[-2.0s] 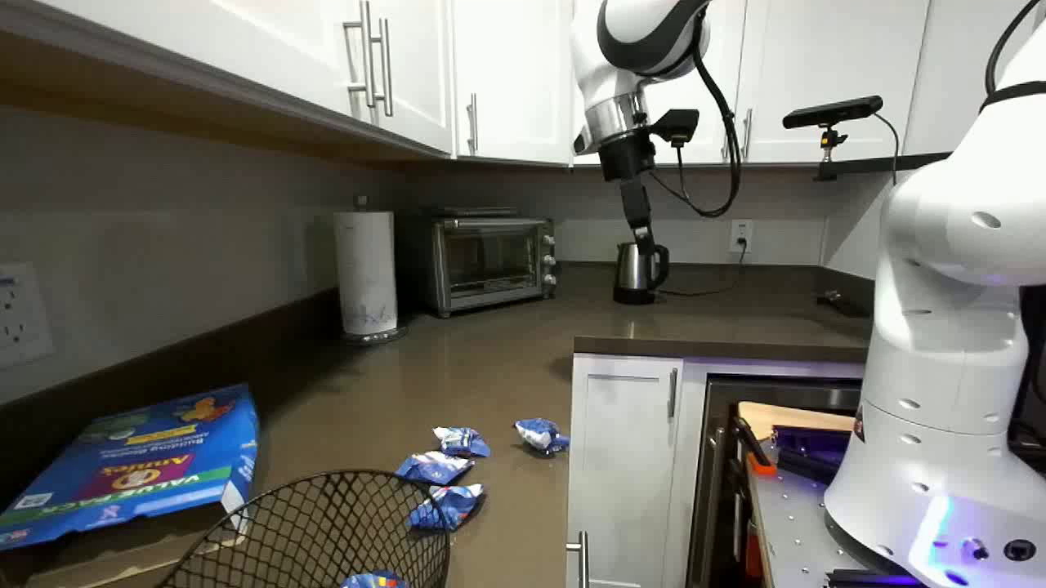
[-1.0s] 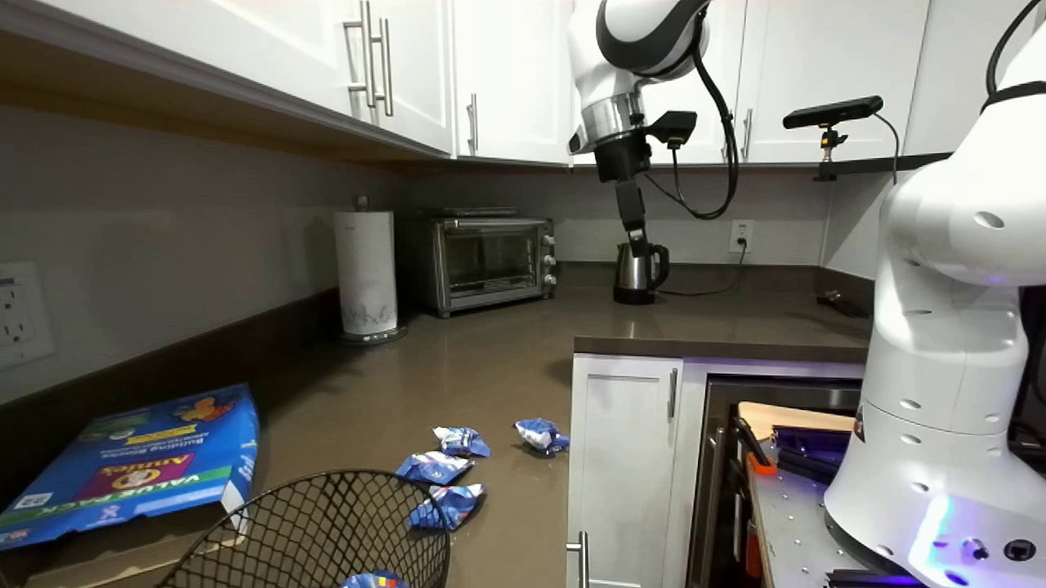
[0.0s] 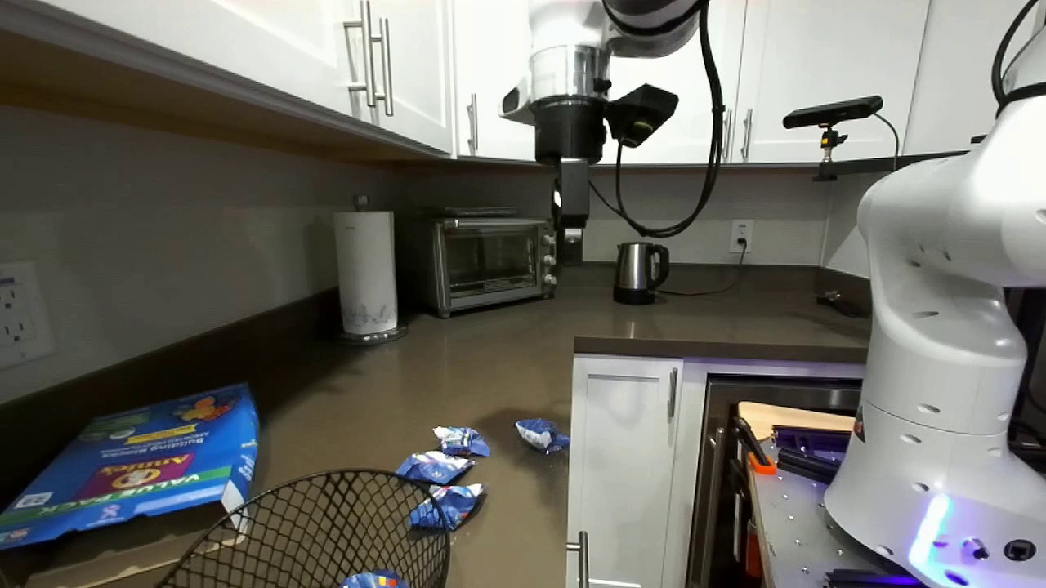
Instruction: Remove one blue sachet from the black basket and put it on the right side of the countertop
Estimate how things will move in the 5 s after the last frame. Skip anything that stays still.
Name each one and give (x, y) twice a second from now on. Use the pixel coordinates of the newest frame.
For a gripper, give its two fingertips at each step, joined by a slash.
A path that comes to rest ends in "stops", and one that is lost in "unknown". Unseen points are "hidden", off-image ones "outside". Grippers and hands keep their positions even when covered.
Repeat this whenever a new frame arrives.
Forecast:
black wire basket: (314, 546) (314, 546) (314, 546) (314, 546) (314, 546) (314, 546) (314, 546) (319, 546) (326, 547) (335, 548) (342, 549)
gripper: (566, 263)/(571, 267) (515, 239)/(515, 233) (433, 263)/(413, 251) (420, 285)/(397, 275) (428, 324)/(404, 307) (421, 400)/(400, 397) (365, 477)/(325, 506) (352, 537)/outside (361, 537)/outside (381, 571)/outside outside

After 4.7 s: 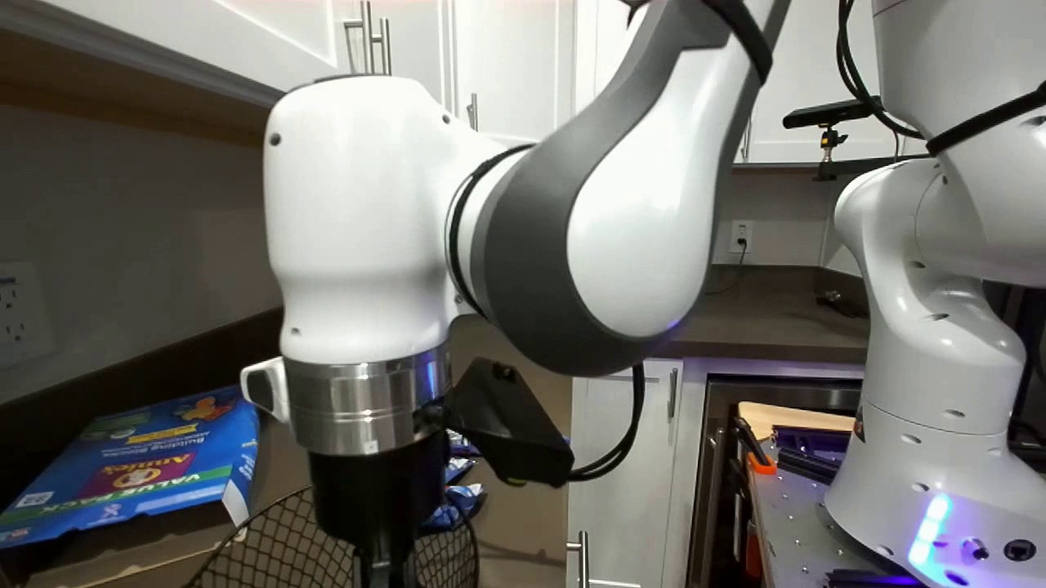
blue sachet: hidden hidden hidden (389, 586) hidden hidden (345, 411) (422, 368) (463, 386) (459, 412) (458, 423)
gripper: outside outside (392, 578)/outside outside outside (351, 559)/(351, 564) (338, 389)/(337, 392) (437, 362)/(436, 363) (465, 382)/(465, 383) (460, 410)/(459, 411) (457, 397)/(447, 415)

